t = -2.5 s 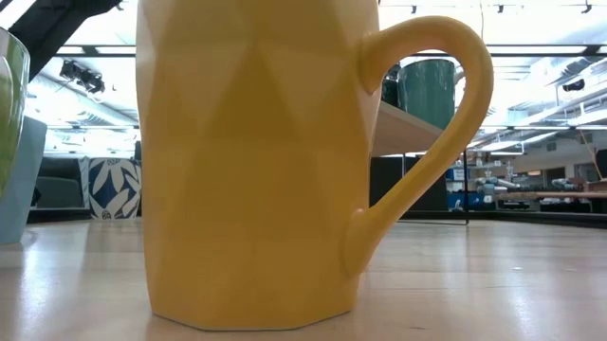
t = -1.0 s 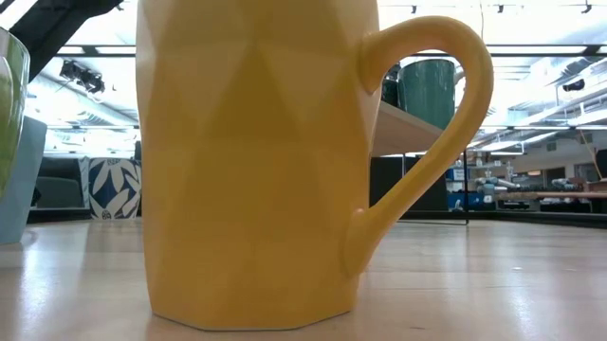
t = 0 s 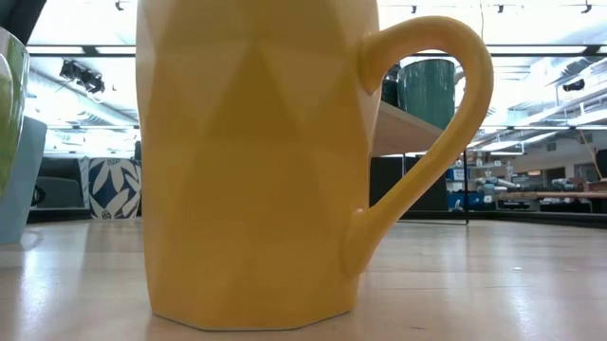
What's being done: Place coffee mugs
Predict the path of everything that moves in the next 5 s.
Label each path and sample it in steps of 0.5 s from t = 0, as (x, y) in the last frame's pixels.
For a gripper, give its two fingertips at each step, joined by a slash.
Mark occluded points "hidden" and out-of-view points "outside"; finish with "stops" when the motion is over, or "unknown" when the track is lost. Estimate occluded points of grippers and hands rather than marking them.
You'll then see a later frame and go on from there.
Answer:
pink ribbed mug: hidden hidden hidden hidden hidden hidden hidden (481, 51) (426, 54) (401, 75) (399, 78)
right gripper: outside outside outside outside outside outside outside (461, 36)/(465, 32) (409, 41)/(414, 39) (387, 67)/(392, 65) (387, 72)/(392, 69)

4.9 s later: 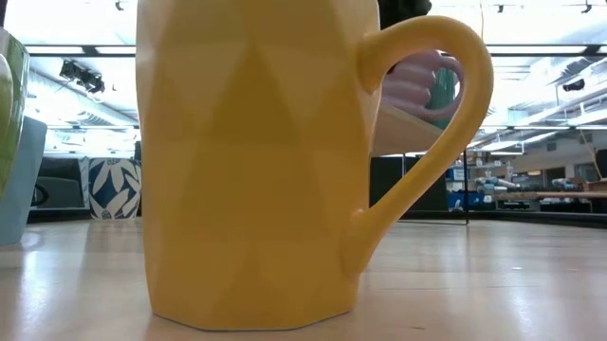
left gripper: outside outside outside outside outside outside outside outside (146, 123)/(165, 123) (133, 143)/(150, 147) (117, 166)/(130, 170)
right gripper: (388, 72)/(393, 69) (384, 73)/(389, 71) (379, 74)/(384, 73) (373, 72)/(389, 72) outside outside outside outside outside outside outside

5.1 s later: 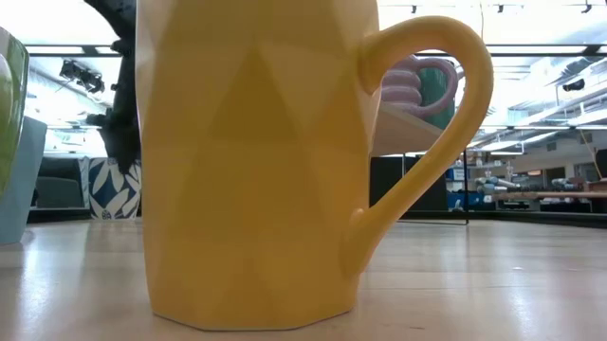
blue and white leaf-patterned mug: (115, 189) (104, 189) (134, 162) hidden hidden hidden hidden hidden hidden hidden hidden
left gripper: (114, 170)/(125, 174) (113, 181)/(117, 183) (142, 152)/(147, 153) outside outside outside outside outside outside outside outside

